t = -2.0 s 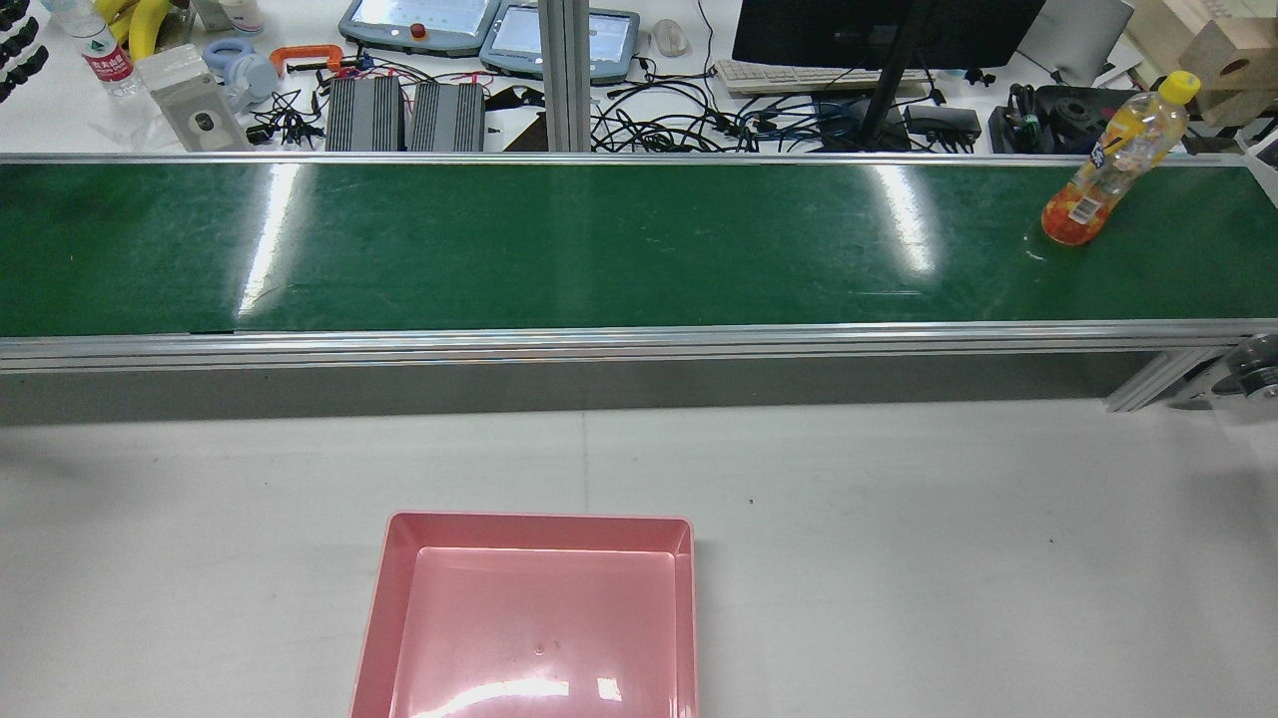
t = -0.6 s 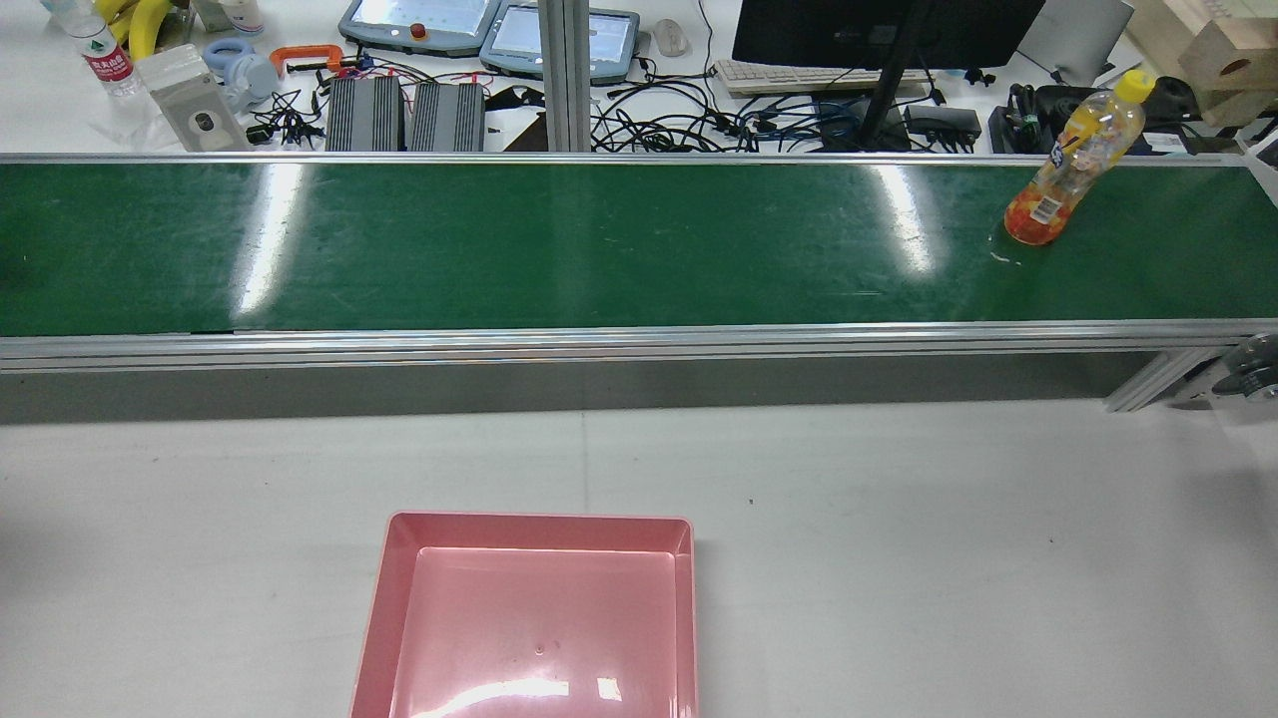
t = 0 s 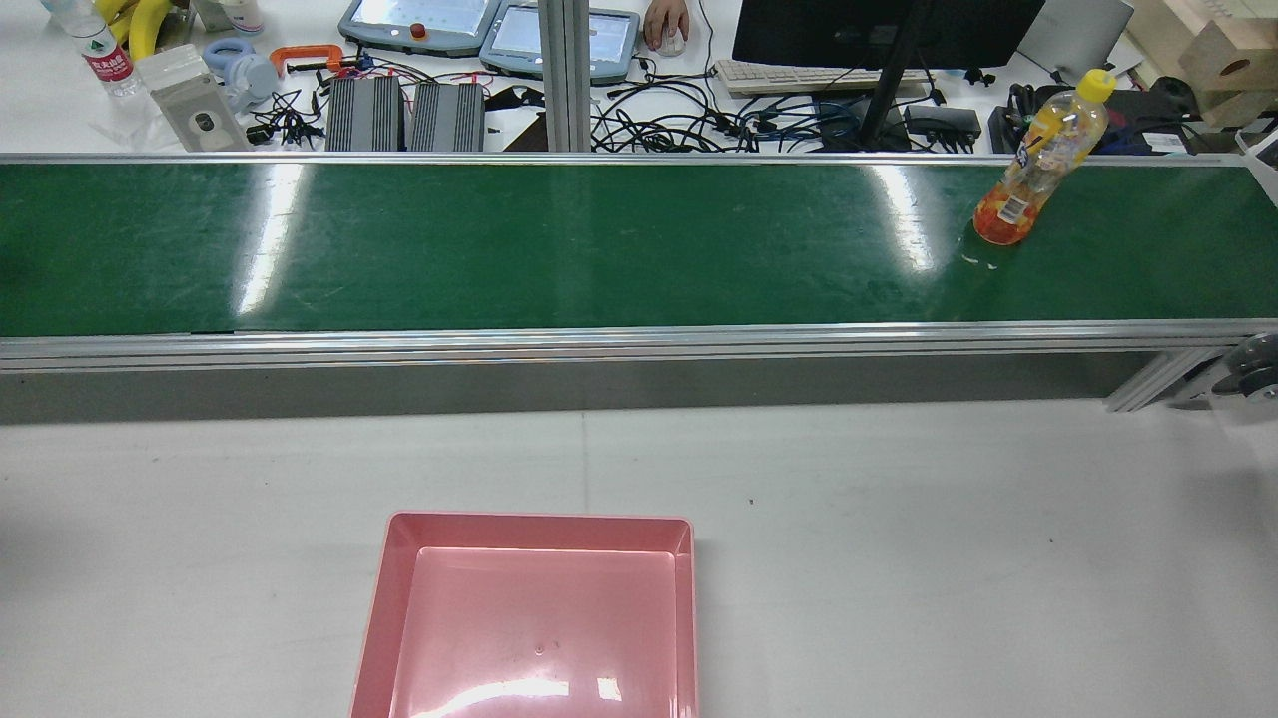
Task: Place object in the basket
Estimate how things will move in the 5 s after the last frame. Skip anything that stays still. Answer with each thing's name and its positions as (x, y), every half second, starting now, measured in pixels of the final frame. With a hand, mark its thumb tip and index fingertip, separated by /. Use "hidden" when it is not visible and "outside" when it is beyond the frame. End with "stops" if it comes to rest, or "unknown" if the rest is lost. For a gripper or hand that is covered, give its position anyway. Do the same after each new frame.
orange drink bottle with yellow cap: (1042, 162) (1025, 162) (1012, 162) (985, 160) (969, 160) (955, 160) (928, 160) (916, 160) (895, 160) (878, 160) (857, 160)

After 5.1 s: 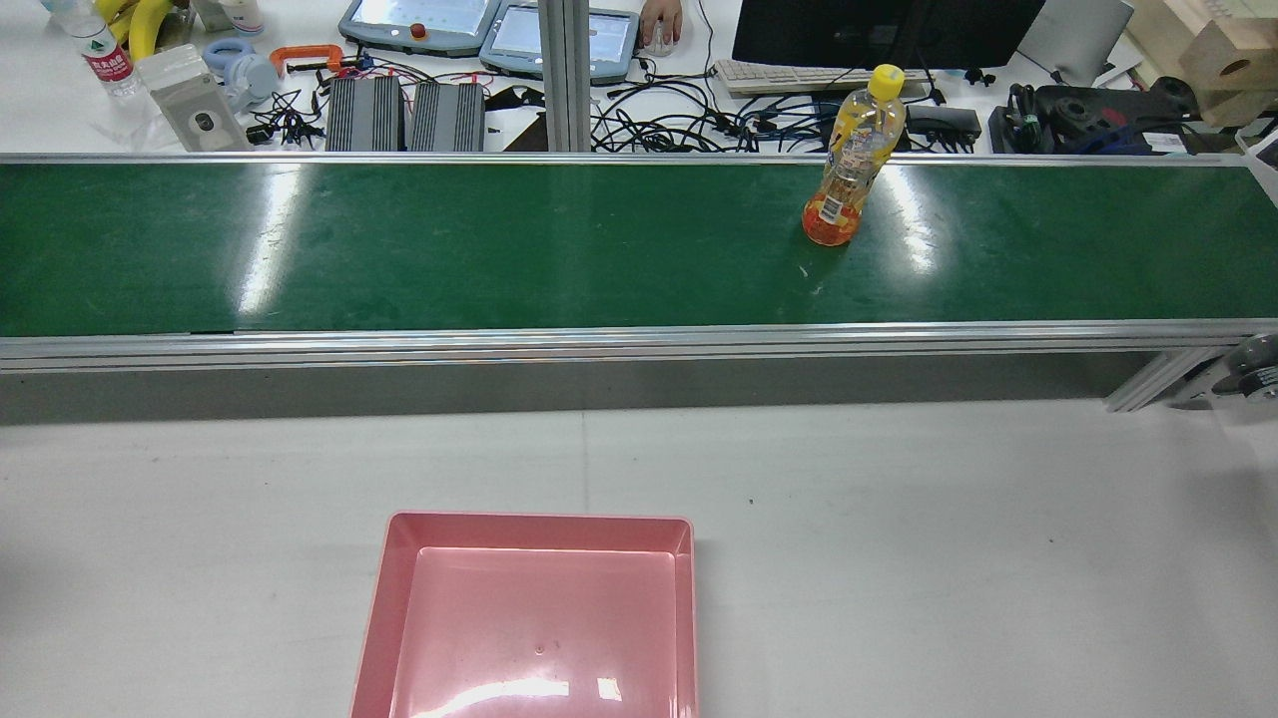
orange drink bottle with yellow cap: (855, 160) (841, 160) (827, 160) (798, 159) (781, 158) (768, 158) (746, 158) (721, 158) (701, 158) (681, 158) (662, 158)

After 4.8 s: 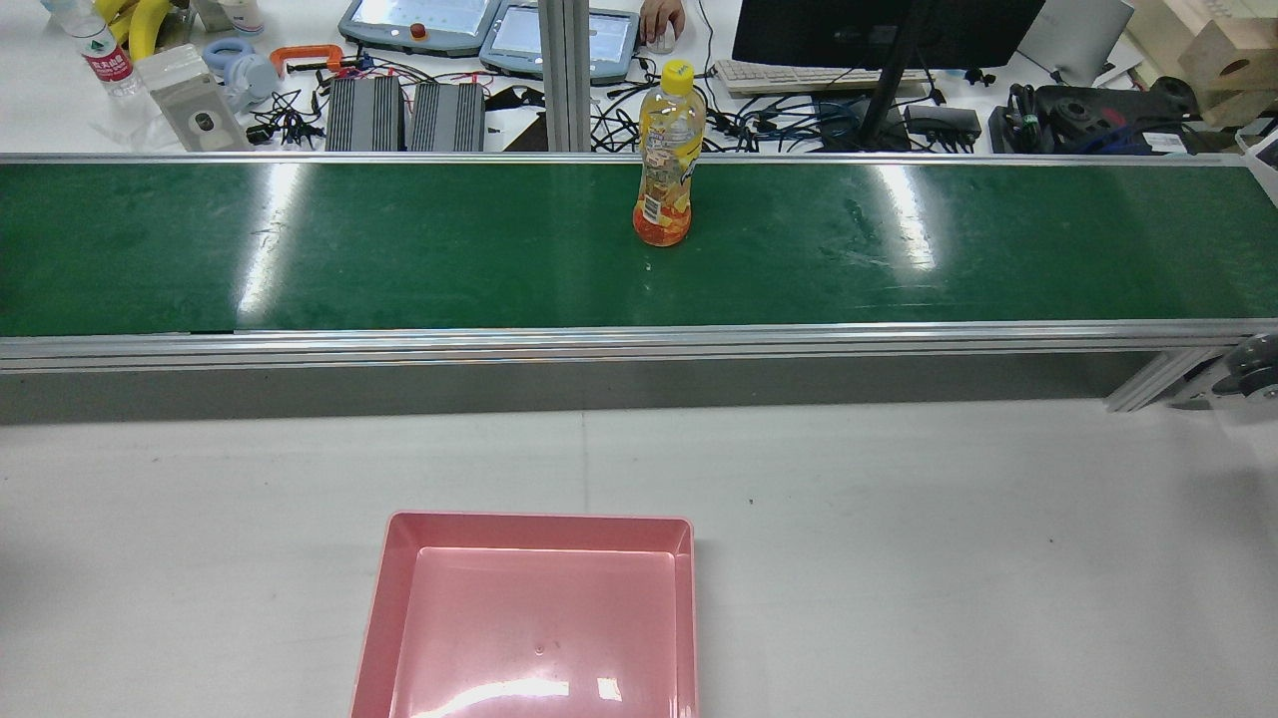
orange drink bottle with yellow cap: (669, 158) (652, 158) (636, 158) (613, 158) (591, 158) (577, 158) (557, 158) (533, 158) (509, 158) (486, 158) (468, 157)
left hand (black and white robot hand): outside outside outside outside outside outside outside (126, 130)/(160, 0) (170, 151)/(211, 9) (237, 182)/(288, 23) (282, 185)/(332, 26)

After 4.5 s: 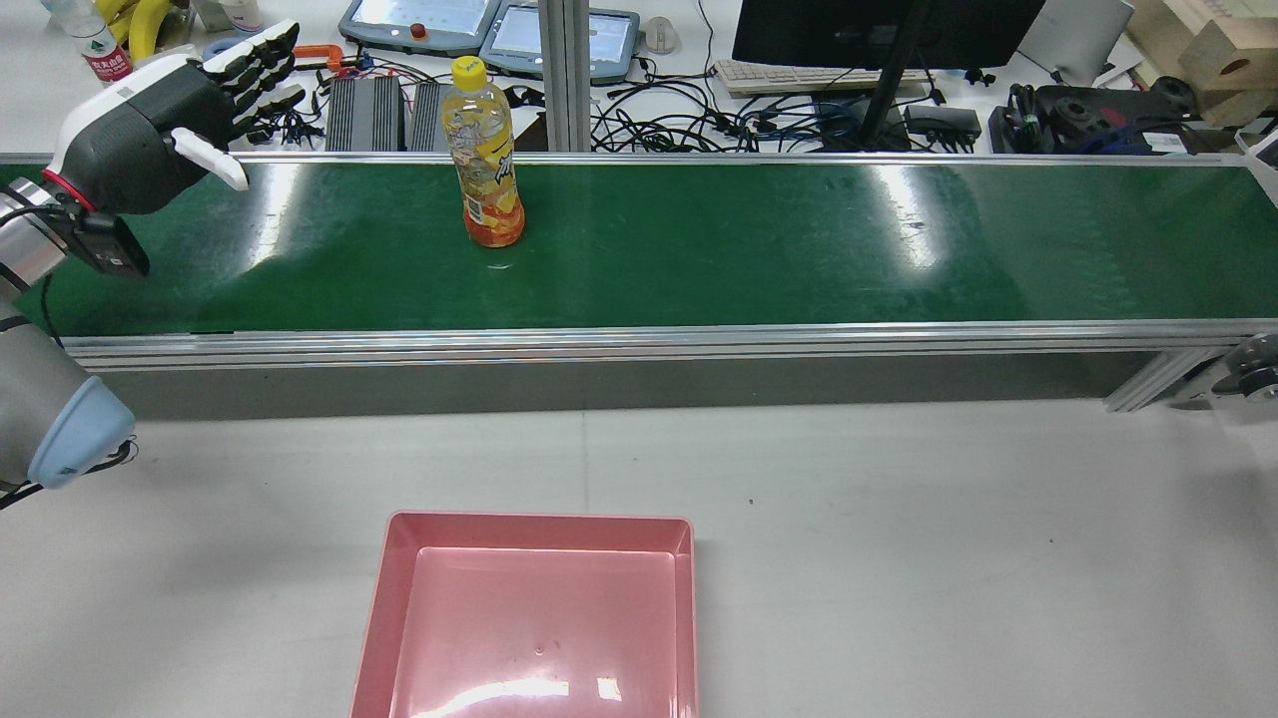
orange drink bottle with yellow cap: (483, 158) (466, 157) (449, 156) (429, 156) (399, 156) (382, 156) (376, 148) (421, 185) (533, 280) (633, 370) (675, 426)
left hand (black and white robot hand): (244, 185)/(296, 24) (287, 185)/(337, 26) (330, 185)/(377, 28) (366, 186)/(412, 31) (379, 187)/(423, 38) (391, 191)/(435, 49) (409, 157)/(432, 73) (470, 180)/(482, 130) (589, 285)/(605, 227) (696, 382)/(715, 316) (740, 443)/(757, 361)

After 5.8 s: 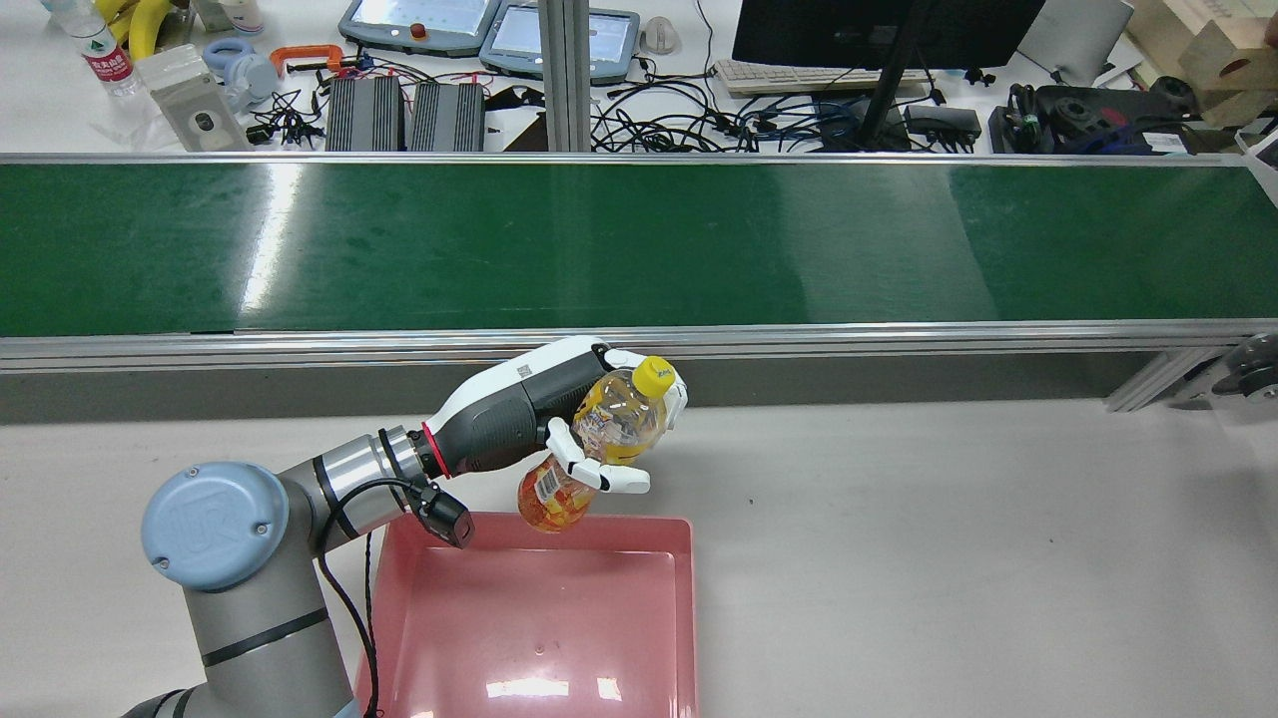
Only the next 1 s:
orange drink bottle with yellow cap: (597, 445) (619, 482) (652, 631)
left hand (black and white robot hand): (647, 483)/(677, 381) (623, 530)/(716, 320) (586, 550)/(713, 315)

